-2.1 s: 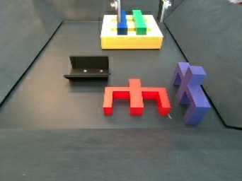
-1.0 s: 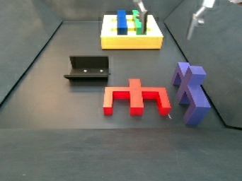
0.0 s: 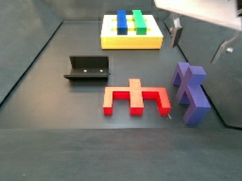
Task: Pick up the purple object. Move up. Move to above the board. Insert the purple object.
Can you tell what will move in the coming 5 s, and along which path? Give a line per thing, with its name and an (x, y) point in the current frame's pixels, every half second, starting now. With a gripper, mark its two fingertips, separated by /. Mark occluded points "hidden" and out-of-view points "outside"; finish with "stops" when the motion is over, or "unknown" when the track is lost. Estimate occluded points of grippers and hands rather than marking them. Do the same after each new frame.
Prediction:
purple three-pronged block: (191, 93) (191, 93) (191, 93) (191, 93) (191, 93) (191, 93) (192, 93) (193, 93) (192, 90) (195, 80) (196, 65)
gripper: (174, 45)/(211, 60) (180, 54)/(210, 73) (186, 58)/(208, 79) (190, 60)/(204, 82) (185, 65)/(198, 87) (186, 65)/(198, 87) (189, 70)/(194, 79) (190, 70)/(196, 80) (187, 68)/(193, 78) (187, 65)/(192, 74) (201, 29)/(210, 37)

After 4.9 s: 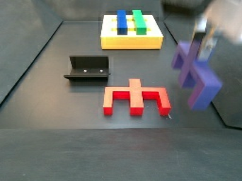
purple three-pronged block: (197, 73) (193, 37) (190, 2) hidden hidden hidden hidden hidden (125, 0) (127, 2) (130, 3)
gripper: (194, 46)/(201, 55) outside outside outside outside outside outside outside outside outside outside

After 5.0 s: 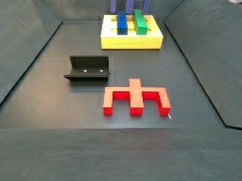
purple three-pronged block: (130, 3) (130, 2) (130, 3) (130, 4) (129, 4) (132, 4) (132, 4) (130, 5) (130, 6) (131, 8) (132, 9)

